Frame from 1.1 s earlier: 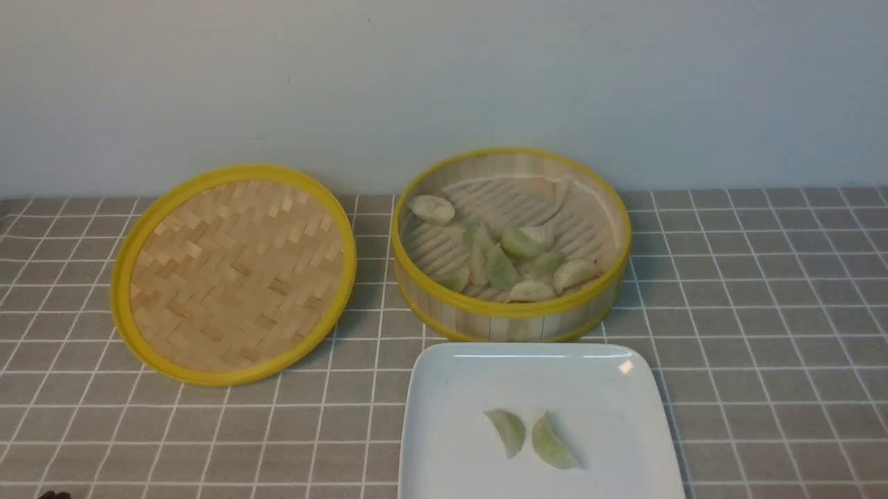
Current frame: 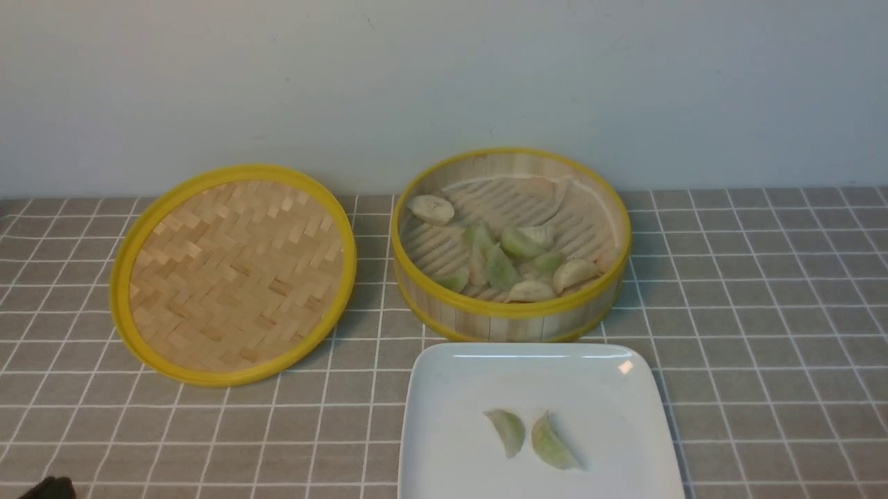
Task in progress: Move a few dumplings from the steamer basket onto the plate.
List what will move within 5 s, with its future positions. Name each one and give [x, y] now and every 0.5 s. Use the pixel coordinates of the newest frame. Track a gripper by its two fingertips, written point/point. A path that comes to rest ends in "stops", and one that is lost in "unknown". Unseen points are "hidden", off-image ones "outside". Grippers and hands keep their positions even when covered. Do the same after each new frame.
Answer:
green dumpling: [454, 280] [454, 280] [454, 280] [454, 280] [454, 280] [452, 278] [437, 260] [431, 272] [481, 473] [480, 487] [478, 488]
robot's left gripper: outside outside [219, 224]/[219, 224] [412, 241]/[412, 241] [454, 243]/[467, 251] [445, 272]/[474, 292] [454, 225]/[471, 235] [438, 290]/[459, 302] [485, 457]/[514, 478] [470, 263]/[524, 273] [460, 254]/[504, 259]

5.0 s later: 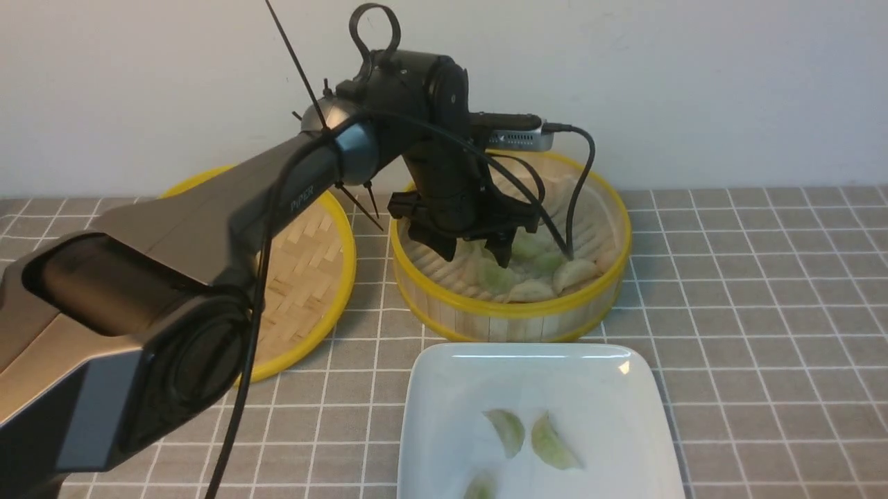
green dumpling: [497, 272] [494, 272] hidden [502, 238] [490, 397] [479, 405] stops
white dumpling: [477, 262] [477, 266] hidden [467, 229] [456, 389] [437, 424] [430, 435] stops
robot's left gripper: [459, 252]/[504, 258] [465, 278]/[505, 286] [473, 245]/[504, 253] [457, 236]/[492, 248] [447, 394]/[478, 411] [477, 324]/[507, 338] [269, 58]/[269, 58] outside outside outside outside

